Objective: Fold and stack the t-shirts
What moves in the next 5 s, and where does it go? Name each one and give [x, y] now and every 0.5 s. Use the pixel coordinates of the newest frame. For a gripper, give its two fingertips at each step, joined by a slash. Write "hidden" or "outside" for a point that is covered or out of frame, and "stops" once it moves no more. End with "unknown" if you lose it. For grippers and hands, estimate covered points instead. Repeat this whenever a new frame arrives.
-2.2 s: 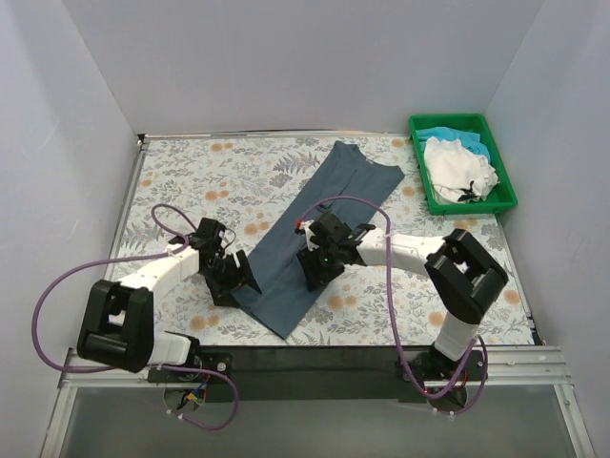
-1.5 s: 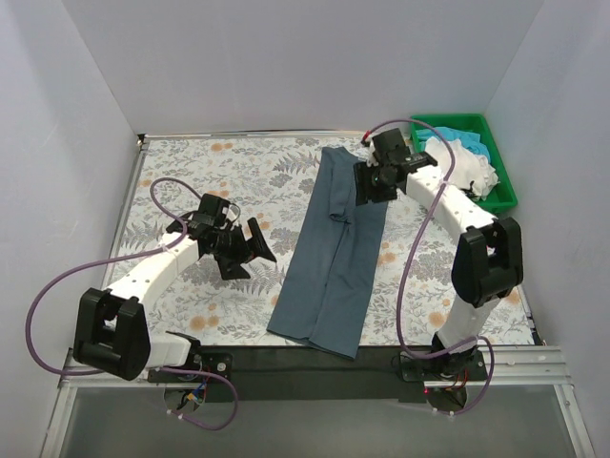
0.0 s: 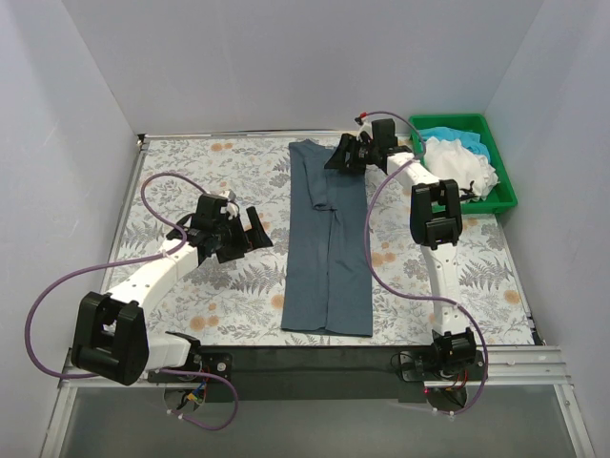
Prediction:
dark blue-grey t-shirt: [328, 239] [328, 239] [328, 239] [328, 239] [328, 239] [328, 240] [329, 242] [329, 239] [329, 218] [329, 212] [329, 208]
robot's left gripper: [244, 254]/[273, 243] [249, 277]/[275, 267] [256, 301]/[278, 293] [269, 319]/[292, 313] [279, 324]/[297, 320] [282, 325]/[293, 323] [281, 329]/[285, 328] [289, 320]/[293, 319] [289, 254]/[293, 253] [290, 227]/[294, 226] [290, 223]/[293, 222]
robot's right gripper: [326, 166]/[338, 169] [354, 177]/[374, 179] [359, 289]/[379, 290] [363, 314]/[381, 318] [365, 323]/[380, 325] [359, 329]/[370, 331] [372, 334]/[373, 335] [368, 330]/[370, 330] [372, 257]/[374, 257] [371, 228]/[373, 228] [368, 224]/[369, 224]

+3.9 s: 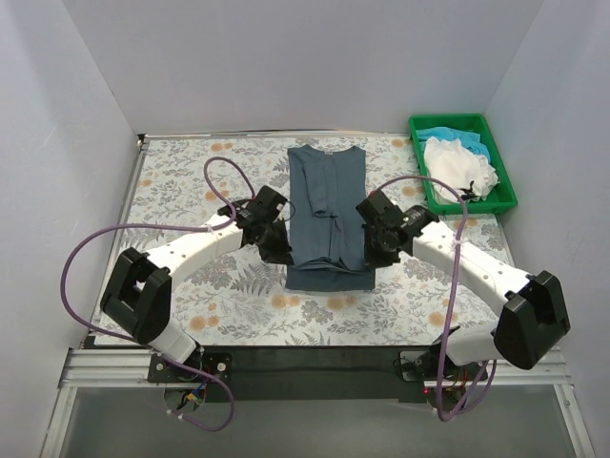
robot's left gripper: [291, 263]/[294, 262] [290, 229]/[294, 228] [290, 223]/[293, 222] [285, 225]/[294, 222] [289, 213]/[301, 211] [302, 256]/[306, 256] [300, 262]/[304, 261] [296, 257]/[302, 256] [308, 234]/[314, 233] [304, 208]/[309, 207] [296, 203]/[301, 201]
robot's right gripper: [370, 267]/[372, 267] [371, 230]/[373, 229] [368, 224]/[370, 224] [363, 226]/[372, 225] [352, 214]/[364, 213] [341, 236]/[346, 236] [339, 217]/[345, 217] [350, 187]/[359, 187] [350, 224]/[359, 224] [348, 222]/[356, 223] [342, 220]/[349, 221]

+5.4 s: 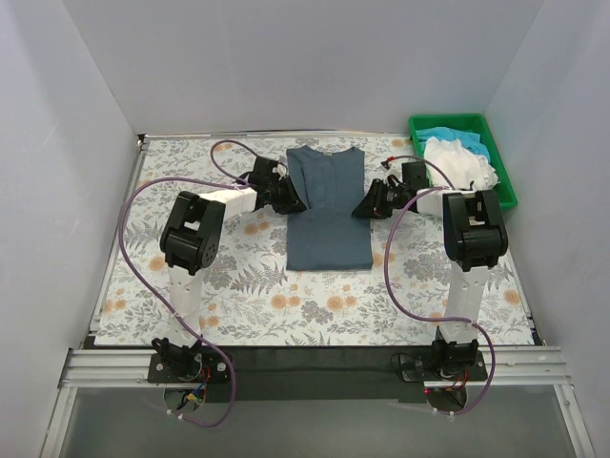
robot's left gripper: [303, 210]/[307, 208] [293, 215]/[298, 213] [303, 259]/[307, 257] [299, 262]/[301, 261] [288, 264]/[293, 262] [269, 259]/[294, 254] [277, 262]/[299, 259] [281, 261]/[301, 260] [279, 263]/[297, 262] [281, 266]/[295, 267] [290, 269]/[294, 269]
robot's right gripper: [353, 212]/[357, 215] [356, 213]/[361, 214] [350, 248]/[351, 249] [363, 264]/[364, 264] [360, 255]/[361, 256] [353, 261]/[368, 263] [358, 269]/[370, 271] [359, 271]/[370, 272] [360, 271]/[370, 272] [360, 271]/[369, 272] [361, 272]/[363, 272]

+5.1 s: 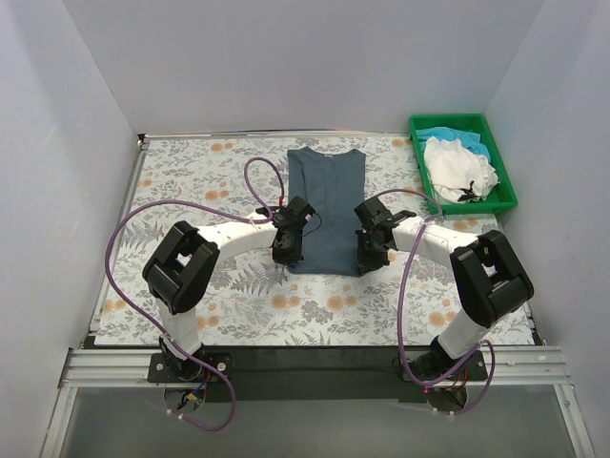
dark blue-grey t-shirt: [327, 213] [316, 261] [315, 248] [314, 234] [312, 230] [309, 225] [309, 229] [307, 260] [305, 270] [303, 267] [304, 263]
robot's left gripper: [290, 269]/[294, 269] [275, 324]/[279, 324] [270, 272]/[274, 271] [274, 228]/[278, 227] [269, 220]/[273, 219] [269, 210]/[272, 209] [272, 217]/[275, 216] [269, 263]/[272, 262] [265, 254]/[268, 253] [263, 248]/[266, 247] [267, 238]/[270, 237]
robot's right gripper: [361, 272]/[363, 272] [367, 318]/[369, 318] [354, 260]/[356, 260] [351, 212]/[353, 211] [346, 206]/[347, 206] [345, 202]/[347, 202] [343, 218]/[344, 218] [344, 264]/[346, 264] [347, 256]/[349, 256] [348, 254]/[350, 254] [347, 250]/[348, 250]

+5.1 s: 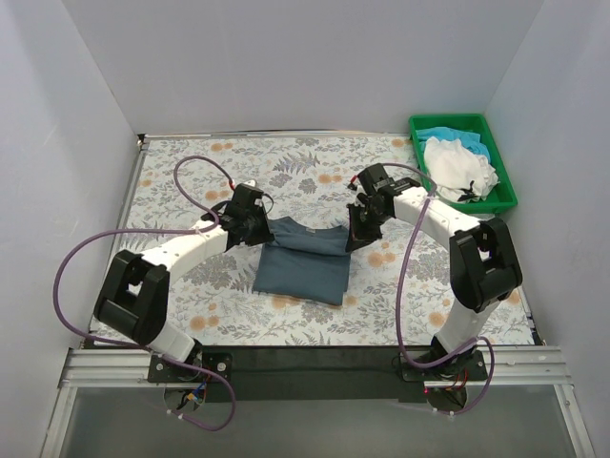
dark blue-grey t-shirt: [304, 262] [303, 260] [304, 258] [306, 253] stops
robot's left gripper: [269, 237]/[272, 236] [253, 230]/[281, 225] [280, 246]/[287, 247] [283, 225]/[286, 223] [281, 214]/[287, 211] [283, 219]/[287, 216] [274, 210]/[280, 206] [278, 275]/[281, 274] [267, 273]/[270, 271] [263, 233]/[273, 228] [269, 221]/[274, 219]
robot's right gripper: [348, 250]/[349, 250] [344, 244]/[358, 244] [334, 256]/[341, 254] [334, 230]/[340, 230] [329, 214]/[334, 215] [332, 217]/[336, 219] [321, 225]/[326, 225] [314, 281]/[317, 282] [332, 265]/[335, 266] [333, 234]/[338, 234] [340, 223]/[345, 225]

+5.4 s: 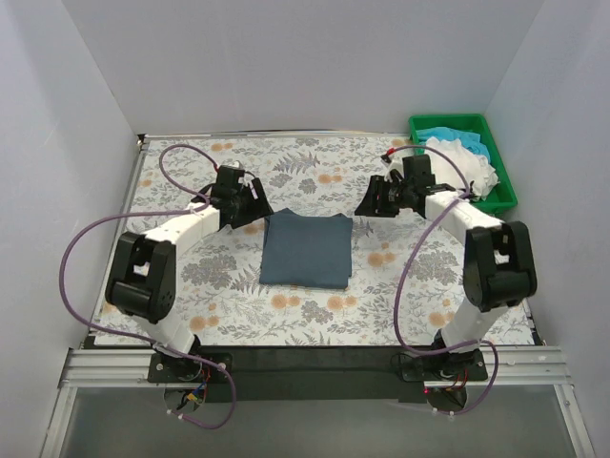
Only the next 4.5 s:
dark blue-grey t-shirt: [307, 250] [303, 248] [299, 247] [280, 235] [232, 201] [220, 191] [215, 188] [206, 184] [193, 176] [167, 156]
robot's left gripper: [252, 220]/[272, 212] [253, 250]/[279, 244] [261, 253]/[273, 250] [241, 230]/[244, 229] [164, 207]/[184, 192] [187, 238]/[198, 207] [209, 226]/[213, 202] [217, 213]/[217, 209] [181, 202]/[181, 199] [164, 180]/[164, 176]
robot's right gripper: [355, 212]/[365, 214] [381, 241]/[406, 241] [387, 259]/[413, 256] [387, 262]/[412, 259] [383, 242]/[408, 241] [381, 244]/[406, 242] [382, 250]/[407, 247] [383, 250]/[408, 247] [385, 245]/[410, 242] [385, 236]/[410, 233]

